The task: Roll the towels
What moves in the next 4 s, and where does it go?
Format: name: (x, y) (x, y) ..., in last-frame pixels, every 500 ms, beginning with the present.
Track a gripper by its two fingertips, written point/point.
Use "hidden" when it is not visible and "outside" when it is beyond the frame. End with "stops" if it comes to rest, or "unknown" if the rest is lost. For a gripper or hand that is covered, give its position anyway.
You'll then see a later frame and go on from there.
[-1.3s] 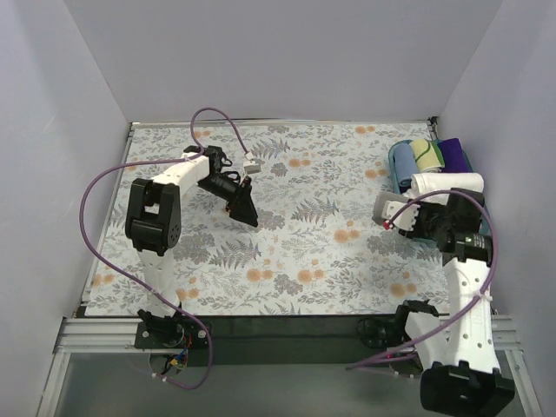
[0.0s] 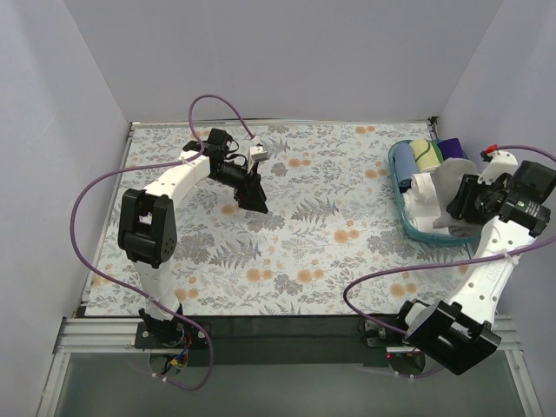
rolled gray towel: (457, 195) (458, 208) (458, 221) (456, 224) (450, 217) (448, 210) (446, 214) stops
robot's right gripper: (450, 206)/(462, 208) (434, 218)/(439, 228) (456, 217)/(458, 228) (453, 214)/(454, 225) (446, 208)/(448, 219) (444, 201)/(446, 212) (440, 193)/(445, 220) (436, 197)/(442, 227) (438, 203)/(445, 234)

